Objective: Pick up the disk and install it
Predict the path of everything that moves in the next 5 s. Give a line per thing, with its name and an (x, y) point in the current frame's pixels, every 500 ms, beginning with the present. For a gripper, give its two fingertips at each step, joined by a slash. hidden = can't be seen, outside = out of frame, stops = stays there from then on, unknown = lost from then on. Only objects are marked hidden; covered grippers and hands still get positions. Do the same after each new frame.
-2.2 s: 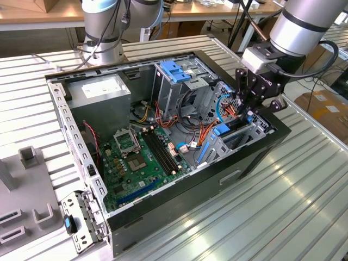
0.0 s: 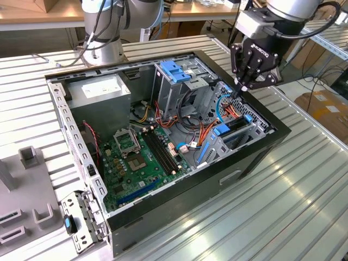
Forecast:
gripper: (239, 96)/(239, 96) (234, 90)/(234, 90) (235, 92)/(235, 92) (235, 94)/(237, 96) (234, 91)/(241, 96) (236, 91)/(242, 96) (235, 93)/(242, 98) (235, 98)/(238, 101) (236, 99)/(237, 101) (238, 103)/(240, 104) (238, 104)/(239, 106)

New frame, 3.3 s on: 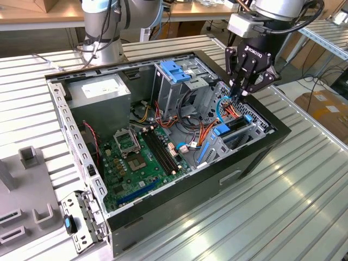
gripper: (234, 97)/(240, 101) (236, 99)/(237, 101) (236, 100)/(238, 101) (238, 104)/(240, 106) (237, 105)/(239, 107) (236, 106)/(238, 108) (236, 108)/(238, 110) (238, 111)/(240, 112) (239, 114)/(241, 116) stops

